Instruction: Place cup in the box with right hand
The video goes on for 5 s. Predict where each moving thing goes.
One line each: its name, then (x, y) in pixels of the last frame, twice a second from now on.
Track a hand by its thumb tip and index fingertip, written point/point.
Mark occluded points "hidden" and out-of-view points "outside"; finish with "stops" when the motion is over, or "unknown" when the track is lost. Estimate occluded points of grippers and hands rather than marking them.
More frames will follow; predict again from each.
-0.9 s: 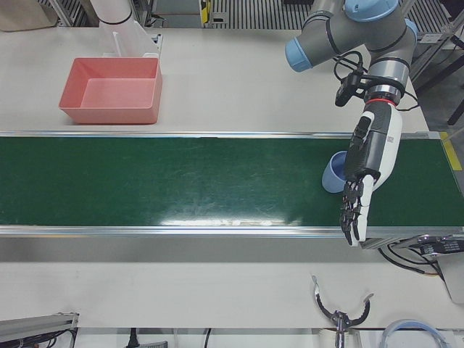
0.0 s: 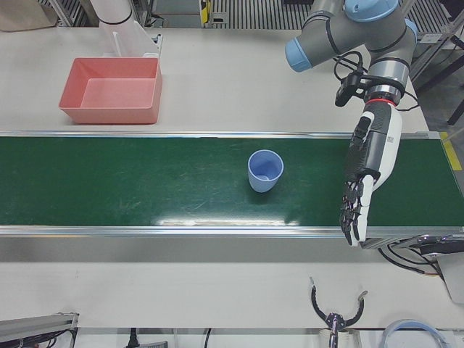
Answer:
blue plastic cup: (265, 170) (223, 170) (181, 170) (136, 170) (94, 170) (52, 170) (23, 170) hidden hidden hidden hidden

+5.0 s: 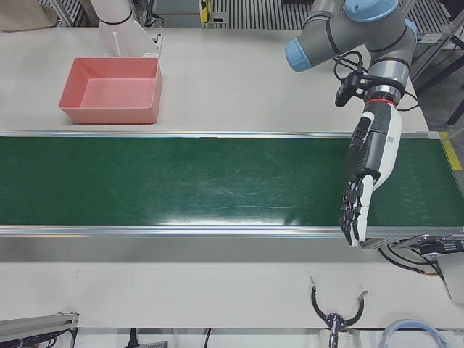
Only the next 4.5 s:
blue plastic cup: hidden hidden hidden (0, 56) (43, 52) (81, 65) (111, 96) (117, 100) stops
left robot hand: outside outside outside outside (80, 41)/(78, 56) (79, 37)/(77, 58) (77, 29)/(74, 62) outside outside outside

